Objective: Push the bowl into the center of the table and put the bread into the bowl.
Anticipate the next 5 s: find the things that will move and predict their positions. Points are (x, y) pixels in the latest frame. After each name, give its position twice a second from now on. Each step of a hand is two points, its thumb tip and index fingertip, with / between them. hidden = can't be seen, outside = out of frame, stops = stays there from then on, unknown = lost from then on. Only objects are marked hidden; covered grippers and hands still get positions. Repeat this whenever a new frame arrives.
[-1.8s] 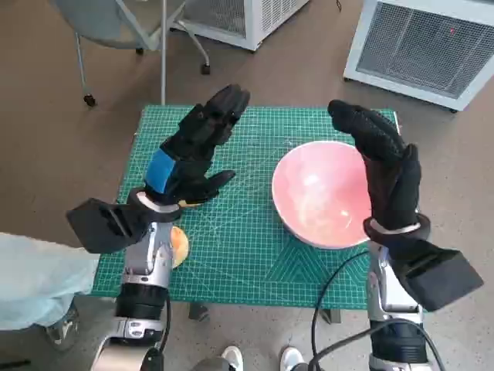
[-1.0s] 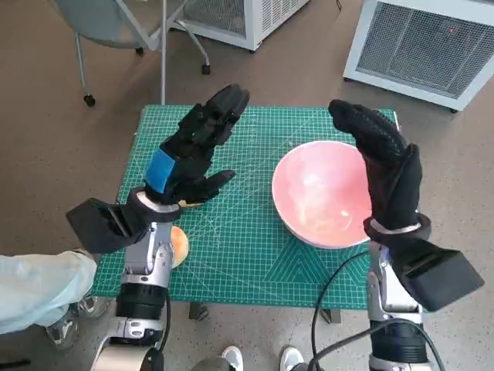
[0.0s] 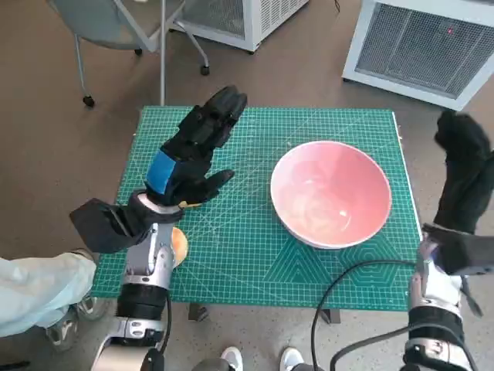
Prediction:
pink bowl: (332, 194) (332, 194) (332, 194) (315, 183) (295, 184) (275, 184) stops
left robot hand: (233, 172)/(235, 88) (233, 169)/(232, 85) (228, 170)/(228, 84) (217, 170)/(213, 86) (209, 174)/(202, 90) (201, 179)/(191, 95) (210, 176)/(201, 91) (219, 174)/(210, 87) (226, 172)/(219, 84) (227, 173)/(225, 84) (229, 174)/(230, 84)
right robot hand: (492, 151)/(446, 114) (472, 161)/(429, 141) (448, 155)/(412, 139) (430, 146)/(394, 132) (409, 139)/(372, 127) (387, 131)/(351, 121) (394, 127)/(346, 109) (401, 123)/(341, 97) (407, 120)/(336, 88) (407, 121)/(334, 89) (407, 122)/(332, 90)

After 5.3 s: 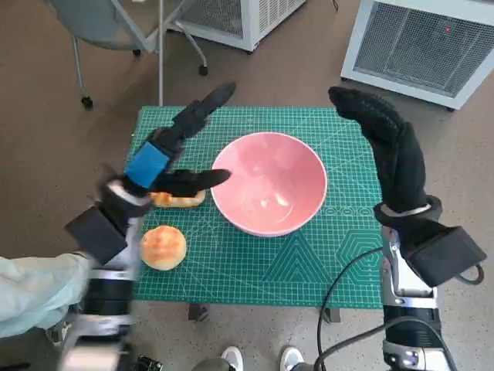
oblong ridged bread: (181, 189) (181, 189) (181, 189) (181, 188) (181, 188) (180, 161) (179, 135) (197, 127) (242, 146) (270, 161) (273, 170)
left robot hand: (230, 174)/(234, 83) (188, 188)/(196, 116) (185, 193)/(196, 134) (192, 196)/(206, 150) (199, 199)/(215, 165) (197, 177)/(217, 143) (196, 155)/(218, 121) (210, 149)/(237, 118) (250, 168)/(281, 143) (274, 183)/(308, 161) (276, 191)/(309, 169)
right robot hand: (408, 123)/(331, 91) (402, 124)/(327, 92) (401, 124)/(325, 93) (400, 124)/(323, 94) (399, 124)/(322, 94) (402, 126)/(324, 95) (406, 128)/(326, 96) (409, 130)/(329, 97) (412, 131)/(332, 97) (415, 133)/(335, 98) (417, 137)/(338, 101)

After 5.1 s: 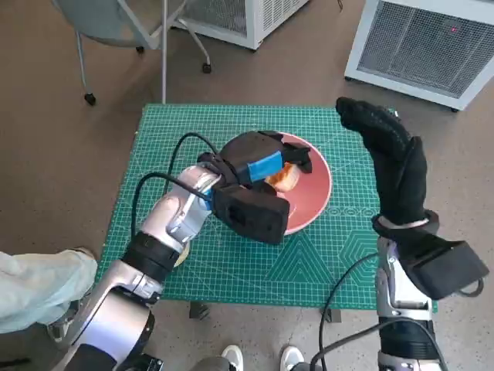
oblong ridged bread: (273, 172) (276, 192) (277, 194) stops
round bread bun: (167, 247) (167, 247) (167, 247) (167, 247) (167, 247) (167, 247) (167, 247) (163, 235) (158, 219) (167, 177) (229, 150)
left robot hand: (276, 192)/(310, 170) (266, 193)/(310, 146) (227, 196)/(271, 132) (179, 215)/(220, 147) (159, 244)/(199, 178) (162, 267)/(201, 208) (169, 269)/(203, 224) (167, 256)/(196, 220) (164, 240)/(188, 213) (176, 201)/(198, 168) (233, 174)/(261, 142)
right robot hand: (418, 138)/(339, 101) (420, 140)/(342, 102) (418, 140)/(340, 102) (413, 141)/(336, 105) (406, 142)/(329, 108) (401, 143)/(324, 111) (401, 144)/(324, 112) stops

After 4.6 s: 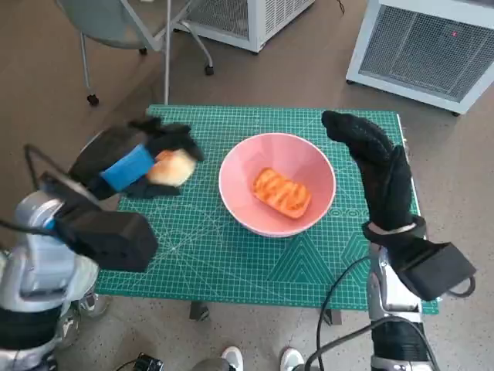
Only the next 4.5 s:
round bread bun: (170, 167) (244, 145) (278, 170) (283, 175) (280, 175) (264, 186) (245, 201) (249, 205) (258, 207) (265, 209)
left robot hand: (179, 192)/(201, 158) (247, 170)/(276, 138) (280, 192)/(311, 170) (283, 198)/(319, 169) (279, 199)/(321, 159) (270, 188)/(307, 126) (259, 168)/(282, 81) (252, 158)/(258, 63) (245, 156)/(245, 61) (240, 154)/(235, 60)
right robot hand: (400, 146)/(324, 114) (402, 147)/(326, 114) (409, 150)/(331, 114) (412, 151)/(334, 113) (415, 152)/(336, 113) (422, 149)/(342, 110) (431, 143)/(349, 103) (435, 135)/(350, 94) (435, 132)/(350, 92) (435, 129)/(350, 91)

